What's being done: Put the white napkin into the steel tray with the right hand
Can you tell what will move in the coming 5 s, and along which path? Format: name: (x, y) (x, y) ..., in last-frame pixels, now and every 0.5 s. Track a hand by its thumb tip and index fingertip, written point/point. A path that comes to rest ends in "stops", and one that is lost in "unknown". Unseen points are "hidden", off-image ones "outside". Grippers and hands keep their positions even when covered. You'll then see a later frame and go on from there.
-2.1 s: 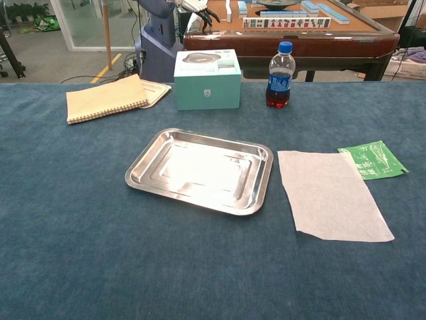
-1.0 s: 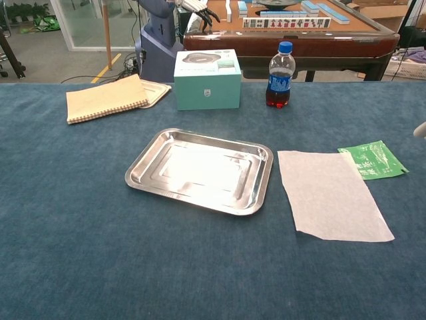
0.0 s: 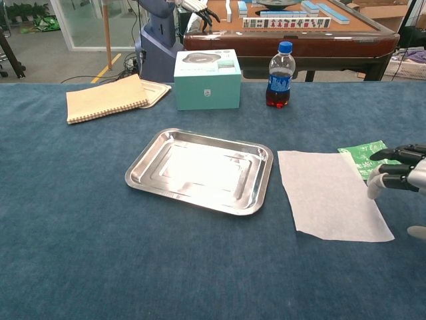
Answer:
white napkin: (330, 196) (330, 196) (329, 195) (323, 192) (315, 187) (305, 159) (267, 119) (204, 123) (200, 157) (203, 161) (199, 162)
right robot hand: (408, 231)/(371, 197) (397, 233)/(361, 203) (387, 229)/(351, 201) (374, 218)/(347, 200) (357, 199)/(348, 195) (337, 147)/(334, 144) (289, 85)/(283, 78) (224, 81)/(220, 74) (241, 132)/(239, 131) (241, 144)/(239, 143) (235, 148)/(232, 147)

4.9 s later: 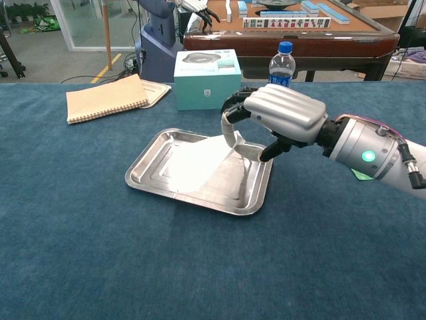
white napkin: (199, 161) (197, 163) (207, 162) (212, 162) (212, 163) (212, 163) (212, 163) (212, 163) (212, 163) (210, 164) (204, 168)
right robot hand: (235, 147)/(232, 147) (233, 152)/(230, 151) (252, 158)/(230, 131) (272, 148)/(242, 106) (276, 112)/(267, 98) (265, 87)/(274, 95) (235, 108)/(246, 115) (223, 123)/(233, 130) (213, 128)/(223, 135) (204, 134)/(214, 141) (192, 141)/(203, 148)

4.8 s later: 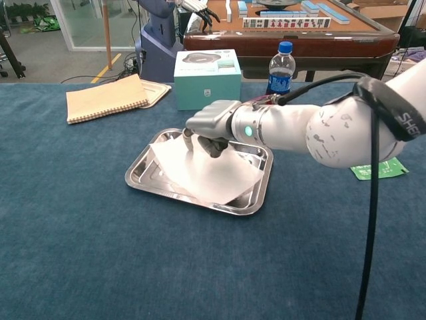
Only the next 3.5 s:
white napkin: (207, 166) (198, 170) (195, 172) (197, 172) (200, 171) stops
right robot hand: (198, 138)/(208, 145) (183, 146)/(195, 153) (181, 154)/(194, 162) (205, 170)/(218, 176) (230, 188)/(243, 191) (242, 189)/(254, 192) (243, 189)/(255, 191) (267, 143)/(281, 148)

